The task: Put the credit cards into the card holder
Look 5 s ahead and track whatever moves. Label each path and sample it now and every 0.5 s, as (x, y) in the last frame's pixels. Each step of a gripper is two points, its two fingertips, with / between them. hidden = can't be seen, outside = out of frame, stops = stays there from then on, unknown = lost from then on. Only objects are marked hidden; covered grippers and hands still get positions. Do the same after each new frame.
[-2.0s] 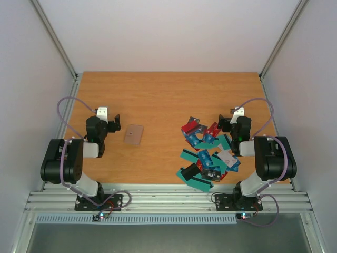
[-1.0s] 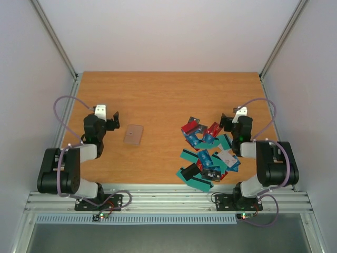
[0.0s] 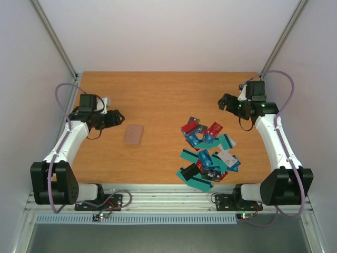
pink card holder: (134, 135) (135, 134) (137, 133) (141, 131) (156, 125) (168, 116) (173, 105) (177, 96) (179, 102) (181, 107) (182, 118)
robot's left gripper: (112, 122)/(124, 118) (121, 139)/(130, 136) (124, 142)/(130, 139) (132, 138)/(134, 138) (150, 129)/(150, 129) (164, 117)/(164, 117) (168, 102)/(168, 102) (169, 99)/(169, 98) (169, 101)/(169, 101) (155, 106)/(162, 104) (170, 119)/(178, 122)
robot's right gripper: (219, 102)/(236, 109) (208, 117)/(225, 123) (208, 119)/(225, 125) (207, 121)/(225, 126) (199, 119)/(212, 126) (191, 112)/(199, 122) (187, 100)/(190, 111) (184, 92)/(184, 98) (182, 90)/(181, 93) (183, 100)/(184, 101) (182, 116)/(184, 117)

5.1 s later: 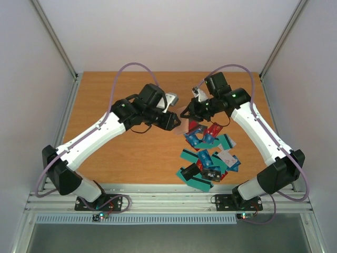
pink card holder: (182, 120) (181, 121) (179, 120) (178, 119) (174, 113) (167, 102) (167, 97) (168, 94) (168, 90) (167, 94) (166, 97)
robot's left gripper: (172, 120)/(180, 123) (173, 120)/(179, 123) (162, 116)/(164, 116) (140, 120)/(155, 122) (153, 115)/(164, 115) (145, 109)/(152, 107) (151, 104)/(155, 103) (155, 102)/(157, 100) (158, 98)/(158, 97) stops
robot's right gripper: (181, 116)/(183, 117) (181, 117)/(182, 118) (179, 116)/(180, 116) (180, 116)/(181, 116) (174, 108)/(175, 109) (169, 96)/(169, 97) (168, 92)/(168, 93) (169, 86)/(168, 87) (171, 84)/(170, 86) (169, 90)/(169, 91) (168, 89)/(168, 91)

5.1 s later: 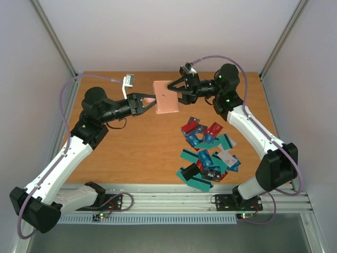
pink card holder: (166, 97) (155, 114) (152, 136) (156, 143) (155, 143) (152, 142) (156, 141) (161, 141) (162, 142) (163, 143) (165, 144)
robot's left gripper: (158, 98)/(159, 97) (146, 116)/(147, 116) (147, 132)/(148, 132) (146, 137)/(155, 138) (142, 136)/(153, 136) (138, 139)/(145, 139) (142, 142)/(142, 142) (147, 143)/(147, 142) (148, 143)/(148, 143) (149, 144)/(149, 144) (151, 144)/(152, 144)
robot's right gripper: (169, 87)/(167, 95) (181, 114)/(196, 122) (185, 123)/(201, 130) (186, 128)/(202, 135) (186, 129)/(202, 135) (184, 132)/(198, 138) (171, 131)/(181, 136) (165, 133)/(172, 138) (166, 135)/(173, 139) (162, 137)/(169, 141) (154, 138)/(161, 142)

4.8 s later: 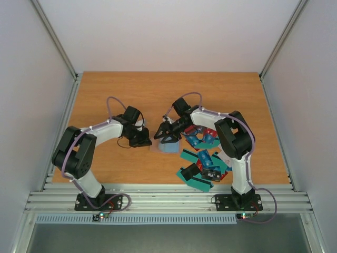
robot's left gripper: (151, 144)/(151, 144) (149, 147)/(152, 145) (143, 136)/(150, 134) (152, 133)/(157, 132) (170, 136)/(175, 137) (182, 159)/(187, 161) (193, 169)/(196, 171) (193, 173)/(196, 175) (193, 175)/(196, 177) (193, 176)/(197, 178) (192, 174)/(195, 175)
robot's right gripper: (155, 138)/(162, 142) (153, 139)/(160, 143) (154, 137)/(161, 141) (158, 131)/(165, 134) (184, 130)/(192, 135) (202, 157)/(213, 162) (207, 182)/(218, 189) (203, 184)/(213, 191) (202, 184)/(212, 191) (202, 184)/(210, 190) (199, 183)/(206, 189)

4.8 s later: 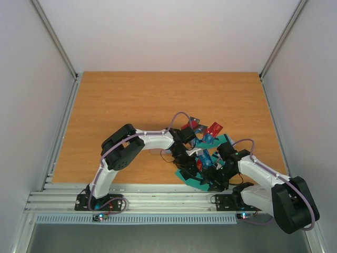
teal card with black stripe: (197, 183) (195, 181) (193, 171) (195, 170) (197, 166) (198, 140) (198, 111) (197, 93) (196, 89) (196, 90) (190, 105)
teal card with black stripe: (201, 180) (199, 178) (196, 170) (197, 168) (199, 163) (202, 135) (204, 105) (204, 88) (203, 83) (203, 85) (207, 119)
teal card with black stripe: (185, 176) (184, 172) (183, 167) stops
plain black card: (189, 172) (189, 168) (188, 164) stops
black card with white print: (211, 174) (210, 172) (209, 166) stops
robot's left gripper: (192, 175)/(195, 176) (192, 172)/(195, 173) (191, 169)/(194, 169) (191, 170)/(194, 169) (190, 165)/(194, 165) (183, 125)/(191, 128) (175, 103)/(180, 98) (185, 90)/(186, 84) (186, 88)/(186, 83) (188, 83)/(188, 83) (182, 99)/(182, 99)
robot's right gripper: (200, 183)/(208, 189) (198, 182)/(204, 187) (196, 172)/(200, 175) (196, 166)/(198, 169) (200, 164)/(201, 164) (203, 138)/(204, 138) (206, 105)/(206, 105) (204, 91)/(204, 92) (203, 88)/(203, 88) (202, 88)/(202, 89) (205, 110)/(215, 119)

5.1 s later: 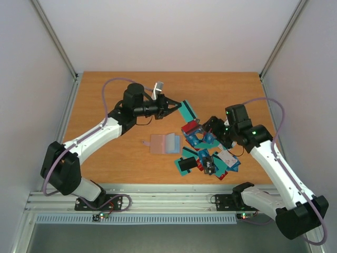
teal card with black stripe: (187, 111) (184, 130) (187, 130) (188, 129) (190, 124) (191, 118) (192, 117) (177, 124) (153, 138) (148, 140) (147, 138)
robot's left gripper: (181, 105)/(181, 105) (182, 123)/(182, 123) (186, 121)/(186, 121) (187, 119)/(187, 119) (185, 122)/(189, 118) (188, 117)/(189, 115) (190, 115)/(190, 114) (179, 120)/(179, 120) (151, 135)/(151, 135) (148, 136)/(148, 136) (146, 135)/(146, 135)
robot's right gripper: (203, 126)/(217, 137) (193, 126)/(207, 133) (189, 123)/(192, 127) (190, 124)/(190, 124) (192, 122)/(192, 122) (194, 115)/(194, 115) (194, 113)/(194, 114) (192, 121)/(198, 127) (177, 138)/(183, 141) (172, 140)/(178, 143) (162, 137)/(168, 139)

